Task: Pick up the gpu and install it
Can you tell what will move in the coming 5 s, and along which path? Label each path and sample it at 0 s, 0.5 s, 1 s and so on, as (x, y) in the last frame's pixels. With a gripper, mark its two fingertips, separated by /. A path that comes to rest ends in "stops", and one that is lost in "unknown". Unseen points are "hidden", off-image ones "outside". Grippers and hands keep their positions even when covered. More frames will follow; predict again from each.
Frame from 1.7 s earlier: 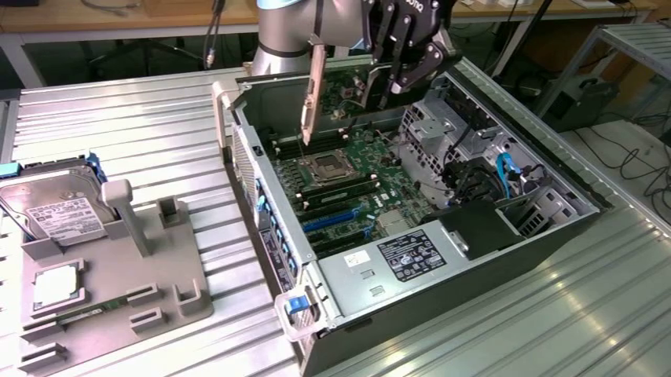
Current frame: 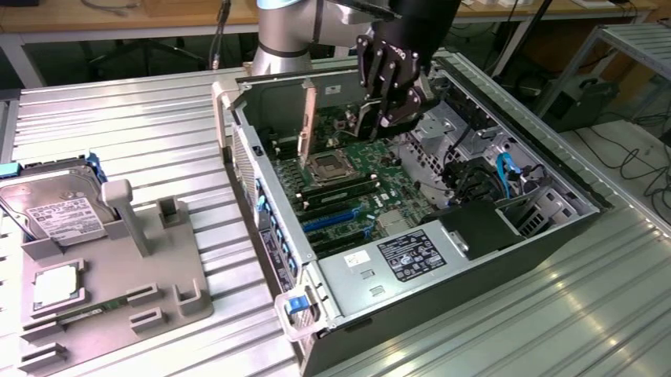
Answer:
graphics card with metal bracket: (353, 124) (352, 126) (351, 128) (350, 130) (350, 132) (349, 134) (349, 135) stops
gripper: (371, 124)/(378, 134) (369, 132)/(376, 142) (368, 134)/(375, 144) (368, 135)/(375, 145) (368, 136)/(375, 146) (368, 137)/(374, 147) (367, 138)/(374, 148) stops

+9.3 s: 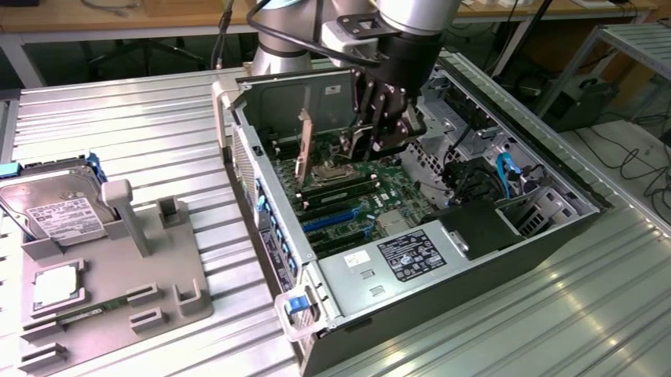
graphics card with metal bracket: (347, 148) (347, 148) (347, 149) (347, 150) (347, 150) (346, 151) (346, 152) (345, 157) (344, 162) (344, 166) (343, 170)
gripper: (364, 149)/(371, 158) (364, 149)/(370, 158) (364, 150)/(370, 159) (364, 150)/(370, 159) (364, 150)/(370, 159) (364, 150)/(370, 159) (363, 152)/(369, 162) (362, 156)/(368, 165) (361, 160)/(367, 170) (359, 165)/(365, 174) (358, 168)/(364, 177)

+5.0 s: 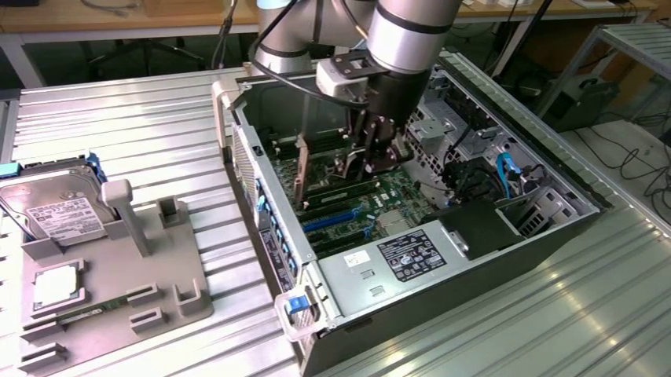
graphics card with metal bracket: (343, 170) (342, 174) (341, 177) (340, 179) (339, 181) (338, 183) stops
gripper: (358, 168)/(364, 177) (357, 171)/(363, 180) (356, 175)/(361, 184) (355, 176)/(361, 185) (353, 180)/(359, 189) stops

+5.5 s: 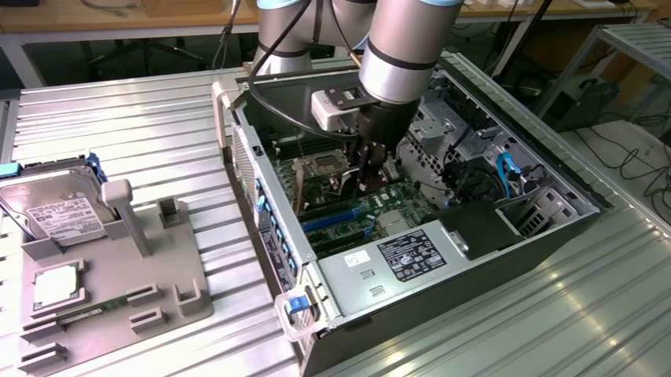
graphics card with metal bracket: (338, 187) (335, 190) (333, 192) (331, 195) (330, 198) (328, 201) (326, 203) (324, 205) (323, 207) stops
gripper: (353, 185)/(358, 194) (352, 186)/(358, 195) (349, 188)/(354, 197) (347, 193)/(352, 202) (345, 195)/(350, 204) (343, 198)/(348, 207) (342, 201)/(347, 210) (339, 203)/(344, 212) (338, 204)/(343, 213) stops

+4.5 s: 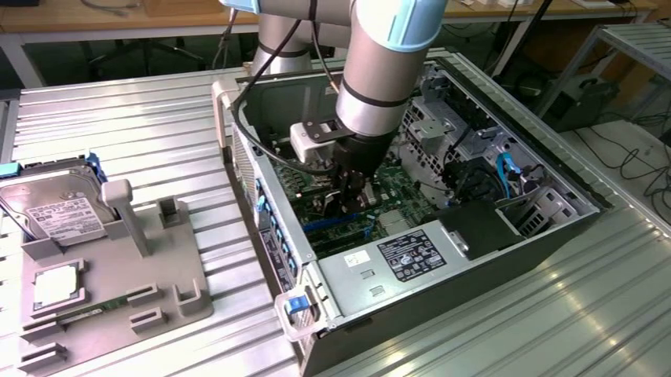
gripper: (337, 205)/(341, 214) (336, 207)/(341, 216) (335, 209)/(340, 218) (335, 212)/(339, 221) (335, 212)/(339, 221) (334, 215)/(339, 223) (333, 215)/(338, 224) (333, 214)/(339, 224) (335, 205)/(342, 217) (337, 196)/(345, 209) (340, 187)/(347, 200)

